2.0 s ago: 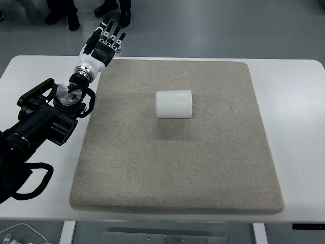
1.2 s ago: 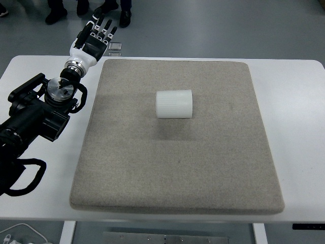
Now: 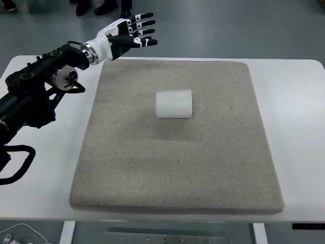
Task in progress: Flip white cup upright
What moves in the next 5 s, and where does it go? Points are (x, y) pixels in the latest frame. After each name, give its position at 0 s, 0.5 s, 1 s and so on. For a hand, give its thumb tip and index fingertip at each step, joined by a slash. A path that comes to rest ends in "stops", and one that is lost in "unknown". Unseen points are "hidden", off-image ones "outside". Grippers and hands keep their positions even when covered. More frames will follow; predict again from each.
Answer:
black and white robot hand: (157, 42)/(153, 14) (168, 64)/(173, 29) (169, 81)/(181, 45) (169, 94)/(185, 59) (167, 105)/(186, 72) (169, 107)/(188, 74) (173, 115)/(193, 82) (177, 118)/(197, 87) (180, 120)/(198, 91) (181, 117)/(197, 95) (183, 113)/(198, 92)

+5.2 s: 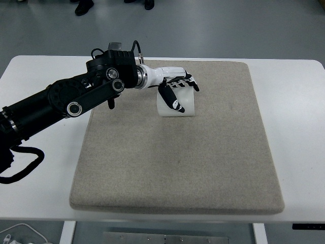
white mug: (176, 102) (181, 86) (186, 58) (172, 37) (154, 19) (140, 31) (135, 55) (133, 68) (132, 75) (131, 78) (131, 80)
black and white robot hand: (184, 112)/(199, 91) (190, 92)/(201, 70) (186, 54)/(193, 33) (166, 31)/(168, 15) (141, 13)/(139, 2) (131, 30)/(130, 7) (130, 55)/(132, 28) (130, 68)/(130, 43) (130, 76)/(130, 50) (130, 80)/(129, 54) (130, 82)/(129, 56)

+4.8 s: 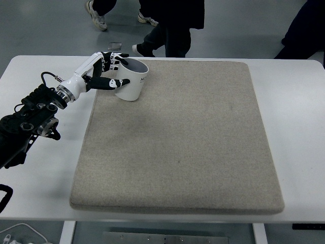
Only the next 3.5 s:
white mug: (131, 79) (131, 81) (133, 82) (129, 84) (122, 86) stops
black and white robot hand: (130, 81)/(129, 55) (130, 83)/(129, 57) (131, 83)/(128, 52) (130, 77)/(125, 40) (126, 60)/(117, 23) (116, 21)/(102, 0) outside (70, 7)/(65, 0)

